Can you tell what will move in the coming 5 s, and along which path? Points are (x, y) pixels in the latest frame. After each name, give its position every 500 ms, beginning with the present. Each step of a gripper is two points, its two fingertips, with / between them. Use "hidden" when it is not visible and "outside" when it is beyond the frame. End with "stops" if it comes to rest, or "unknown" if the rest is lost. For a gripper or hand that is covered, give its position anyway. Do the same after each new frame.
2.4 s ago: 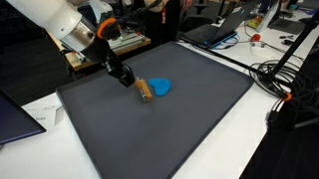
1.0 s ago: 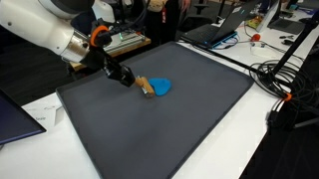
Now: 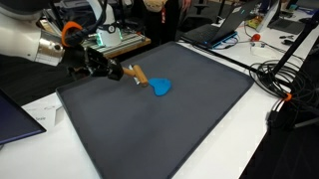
wooden roller: (136, 75) (135, 79) (144, 88) (147, 88) (147, 83) (149, 77) (151, 76) (154, 74) (159, 72) (161, 75) (162, 77)
gripper: (113, 65)/(116, 73) (112, 69)/(115, 76) (125, 72)/(127, 79) (134, 68)/(136, 73) (140, 58)/(142, 63) (142, 54)/(144, 59) (143, 53)/(146, 58) (152, 46)/(155, 49) (155, 47)/(159, 51) (158, 52)/(162, 56) (160, 53)/(164, 58)

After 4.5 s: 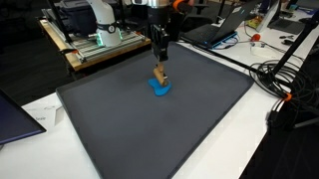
wooden roller: (160, 75) (162, 77) (162, 78) (163, 78) (163, 79) (163, 80) (163, 80) (163, 81) (162, 82) (161, 83) (156, 85)
gripper: (158, 52)/(162, 56) (160, 53)/(164, 58) (162, 54)/(166, 59) (164, 55)/(168, 60) (164, 56)/(168, 61) (164, 57)/(167, 62) (162, 58)/(166, 63) (161, 59)/(164, 64) (160, 60)/(163, 65) (158, 61)/(162, 66) (157, 61)/(161, 66)

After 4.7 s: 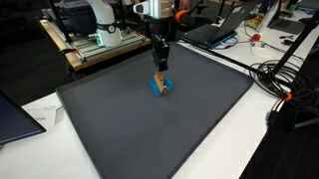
wooden roller: (160, 83) (152, 86) (144, 89) (117, 97) (117, 97) (123, 89) (141, 73) (151, 63) (155, 57) (153, 61) (152, 64)
gripper: (158, 61)/(161, 66) (157, 61)/(160, 66) (150, 64)/(153, 69) (121, 74)/(124, 80) (120, 74)/(122, 80) (125, 64)/(127, 69) (145, 42)/(151, 45) (152, 32)/(161, 35) (154, 27)/(164, 31) (153, 34)/(163, 38) (151, 39)/(160, 43)

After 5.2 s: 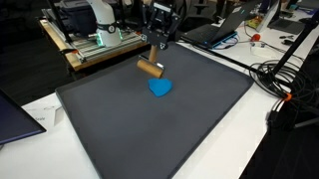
wooden roller: (151, 65) (153, 64) (157, 63) (164, 61) (165, 67) (165, 70) (164, 72) (163, 73) (163, 75) (166, 84) (166, 85)
gripper: (151, 39)/(161, 43) (152, 37)/(162, 42) (156, 36)/(167, 40) (162, 35)/(173, 38) (164, 44)/(176, 46) (164, 50)/(176, 52) (165, 54)/(177, 56) (162, 55)/(174, 57) (163, 58)/(175, 59) (165, 71)/(177, 71) (165, 74)/(176, 74)

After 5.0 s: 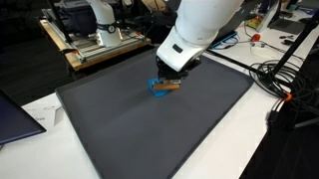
wooden roller: (166, 85) (167, 84) (167, 83) (169, 84) (171, 85) (173, 84) (176, 80) (180, 76) (180, 72) (180, 67) (179, 62)
gripper: (165, 74)/(176, 74) (165, 72)/(176, 72) (164, 74)/(175, 74) (167, 71)/(179, 71) (169, 70)/(181, 70) (173, 71)/(185, 71) (182, 63)/(194, 66) (190, 55)/(200, 61) (190, 43)/(198, 51) (193, 39)/(200, 47) (194, 41)/(200, 48)

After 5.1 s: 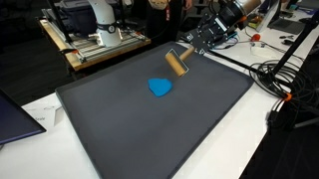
wooden roller: (179, 61) (179, 61) (180, 59) (180, 57) (175, 54) (169, 50) (161, 52) (162, 57) (163, 64) (159, 65) (154, 67)
gripper: (193, 41)/(200, 48) (195, 39)/(201, 47) (197, 36)/(204, 44) (197, 34)/(204, 42) (195, 33)/(201, 40) (187, 29)/(192, 37) (179, 30)/(184, 40) (178, 33)/(184, 43) (175, 39)/(183, 49) (170, 43)/(179, 53) (168, 44)/(178, 53)

